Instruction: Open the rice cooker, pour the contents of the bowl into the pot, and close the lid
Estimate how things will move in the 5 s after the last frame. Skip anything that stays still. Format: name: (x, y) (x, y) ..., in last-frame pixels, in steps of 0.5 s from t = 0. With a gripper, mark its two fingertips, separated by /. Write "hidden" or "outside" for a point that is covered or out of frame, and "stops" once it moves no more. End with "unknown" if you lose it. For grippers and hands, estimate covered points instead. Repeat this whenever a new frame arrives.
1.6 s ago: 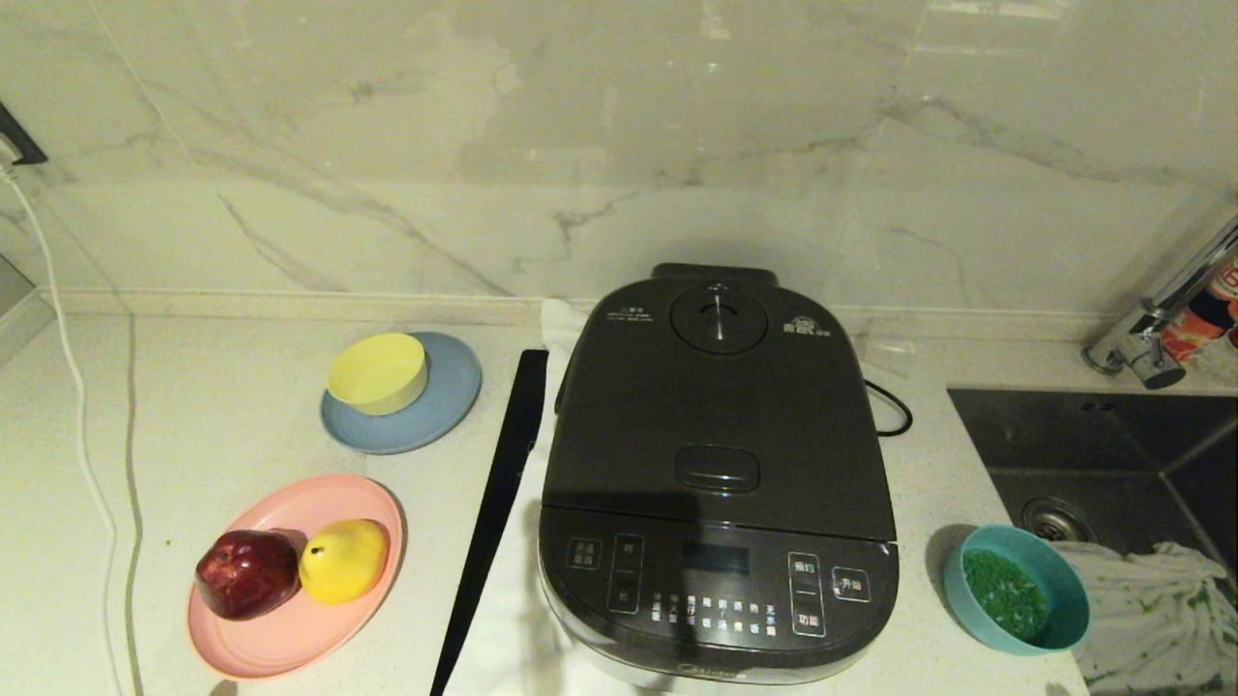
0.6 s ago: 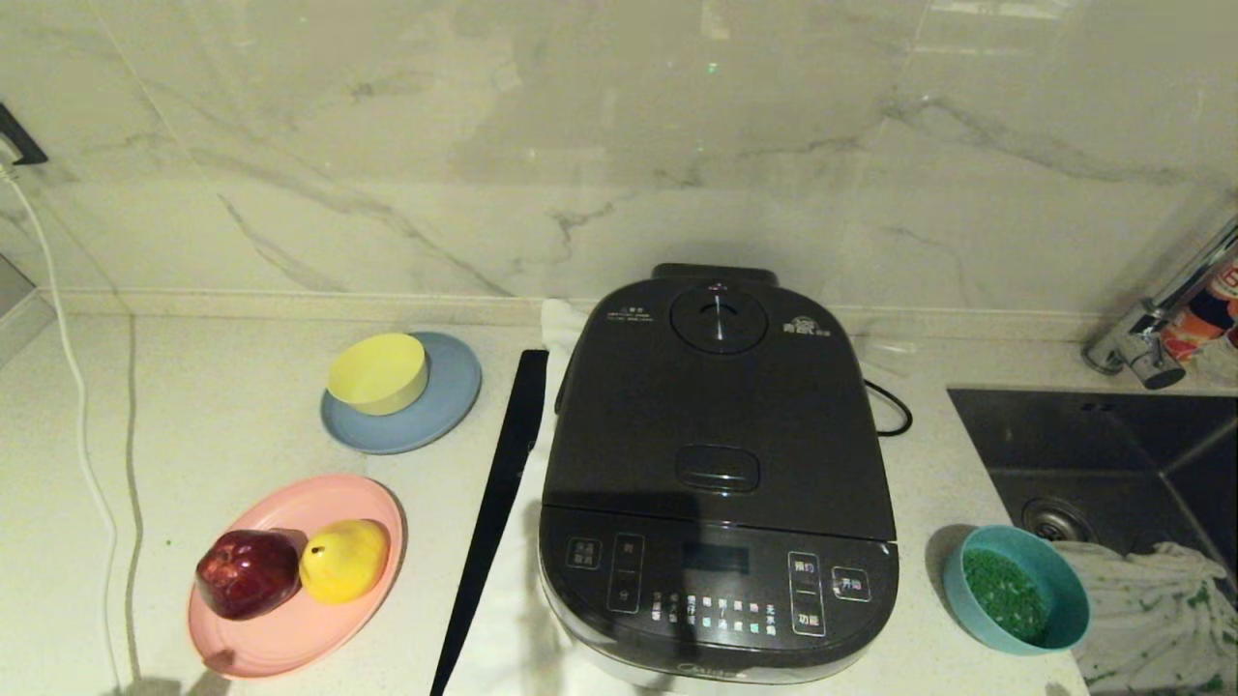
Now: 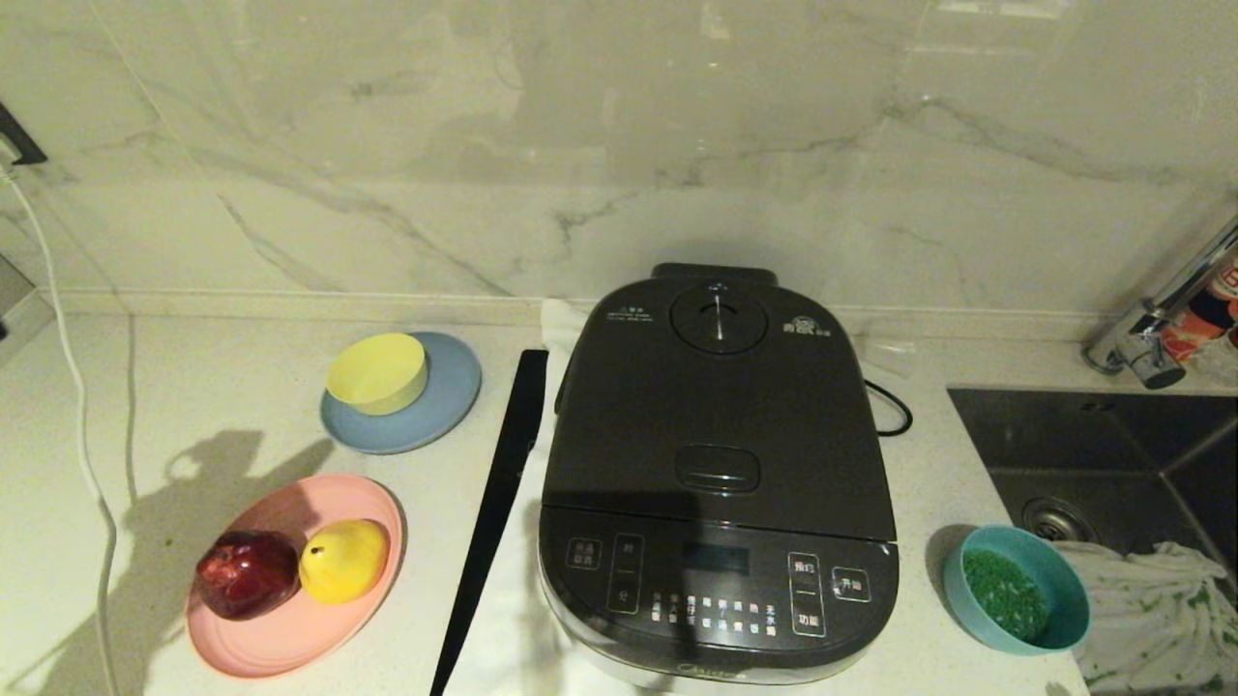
robot's left gripper: (8, 317)/(9, 317) (377, 138)/(378, 136) (561, 262)/(562, 261) (684, 351)/(686, 351) (733, 391)/(734, 391) (732, 397)/(734, 397) (713, 384)/(714, 384) (705, 377)/(706, 377) (699, 392)/(700, 392) (698, 421)/(699, 421) (691, 442)/(692, 442)

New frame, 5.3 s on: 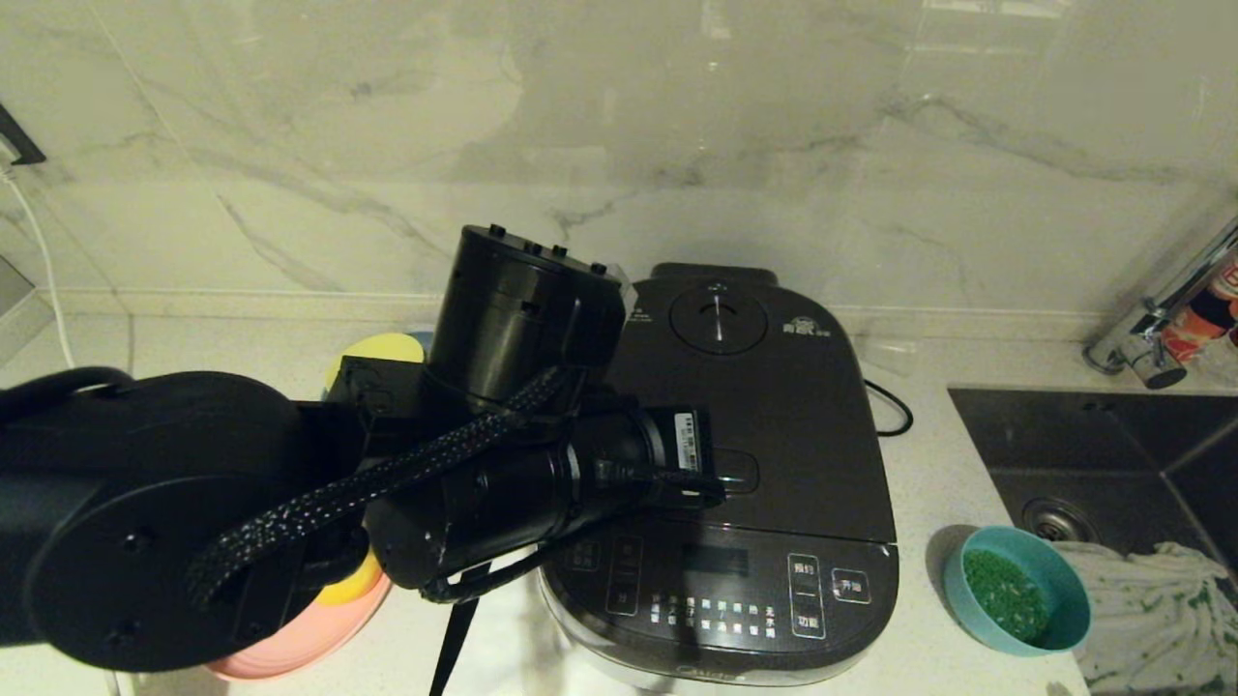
rice cooker lid: (720, 410) (720, 410) (720, 410) (720, 410) (720, 410) (720, 410) (720, 410) (720, 410) (727, 391) (746, 338) (762, 186)
robot's left gripper: (687, 443)/(688, 443) (674, 458)/(675, 458) (674, 445)/(675, 445) (699, 440)/(700, 440) (709, 462)/(711, 462) (692, 449)/(694, 449) (680, 458)/(682, 458) (681, 469)/(682, 469) (678, 420)/(680, 420) (658, 308)/(660, 307) (575, 101)/(577, 100)

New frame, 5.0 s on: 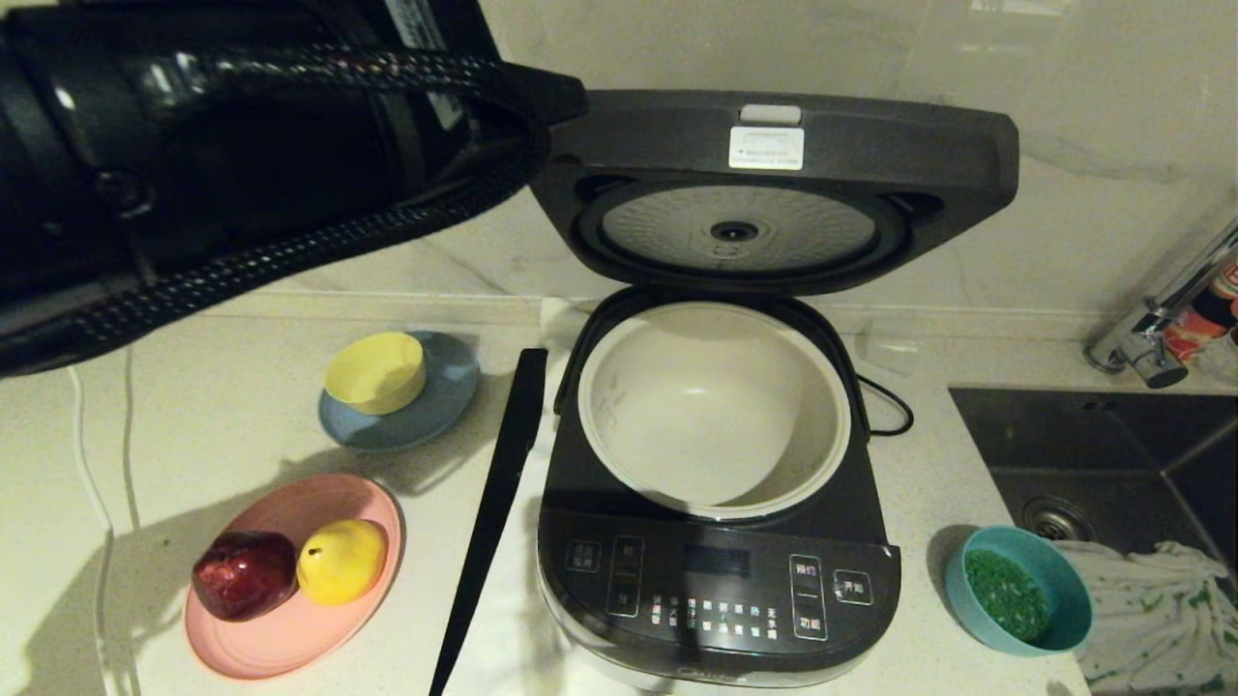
rice cooker lid: (762, 186) (762, 186) (762, 186) (763, 172) (763, 158) (764, 144) (761, 134) stops
robot's left gripper: (575, 101)/(577, 100) (498, 271)/(499, 271) (643, 322)/(645, 322) (707, 247)/(709, 247) (724, 193)/(726, 193) (722, 153)/(723, 153) (731, 162)/(733, 162) (722, 163)/(724, 163) (692, 142)/(694, 142) (511, 169)/(513, 169) outside

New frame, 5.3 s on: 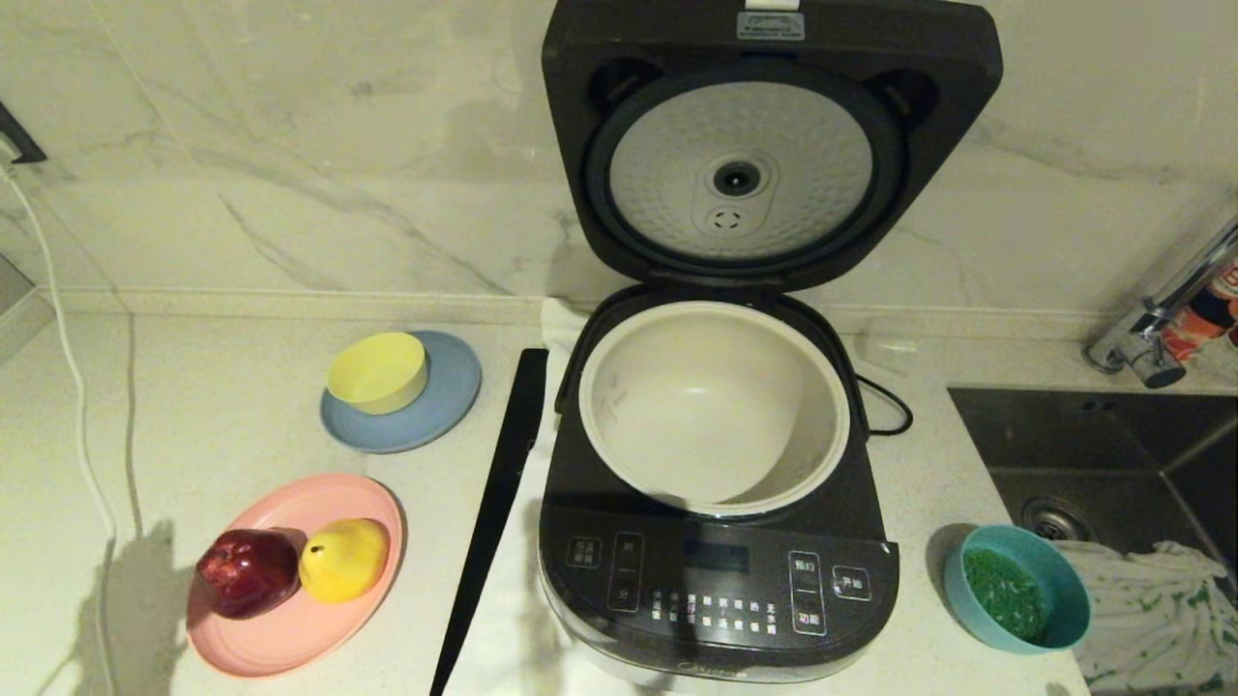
robot's right gripper: outside outside outside outside outside outside outside outside outside (1212, 335)/(1214, 335) (1169, 315)/(1171, 315)

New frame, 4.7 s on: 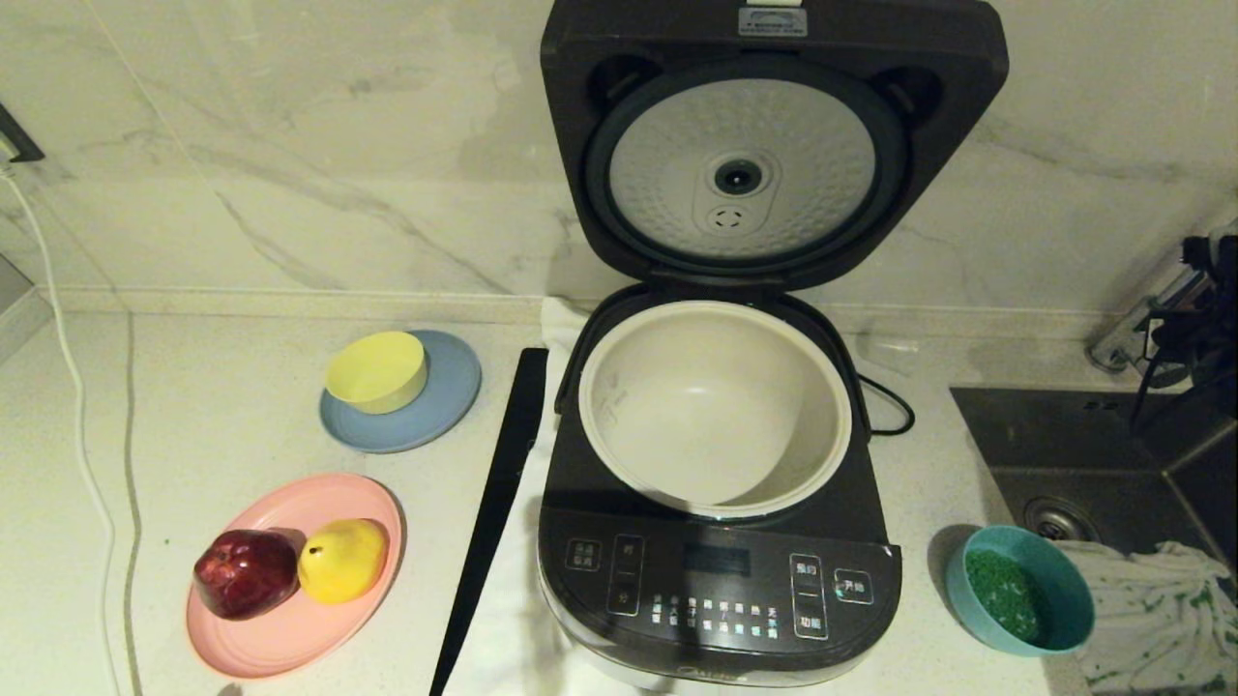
robot's right gripper: (1196, 320)/(1198, 320) (1150, 313)/(1152, 313) (1139, 296)/(1141, 296) (1131, 295)/(1133, 295) (1129, 303)/(1131, 303) (1129, 324)/(1130, 324) (1138, 328)/(1139, 328) (1141, 307)/(1143, 307) (1145, 308)/(1147, 308) (1148, 328)/(1149, 328) (1153, 340)/(1155, 340)

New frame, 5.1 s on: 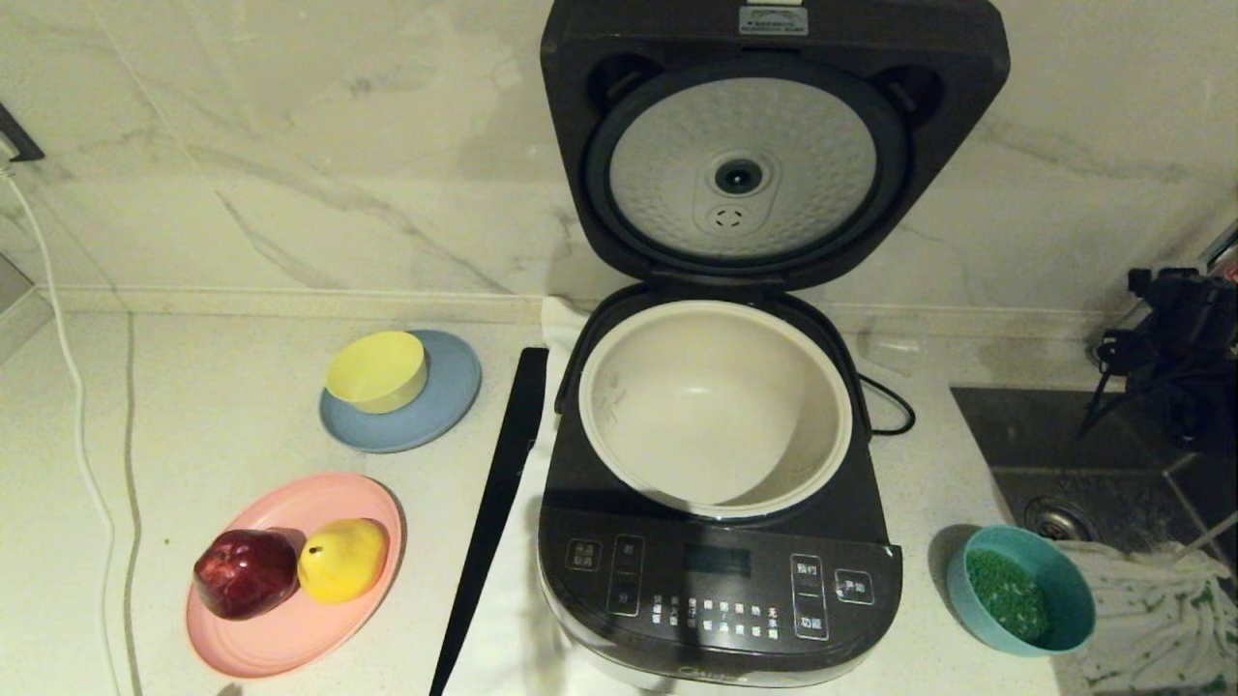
robot's right gripper: (1155, 338)/(1157, 339) (1169, 310)/(1171, 310) (1136, 449)/(1138, 449) (1146, 578)/(1150, 579) (1074, 565)/(1147, 592) (1039, 554)/(1133, 591) (1022, 548)/(1122, 587) (1013, 553)/(1114, 592) (1018, 567)/(1101, 600) (1055, 598)/(1059, 599) (1062, 594)/(1066, 595)

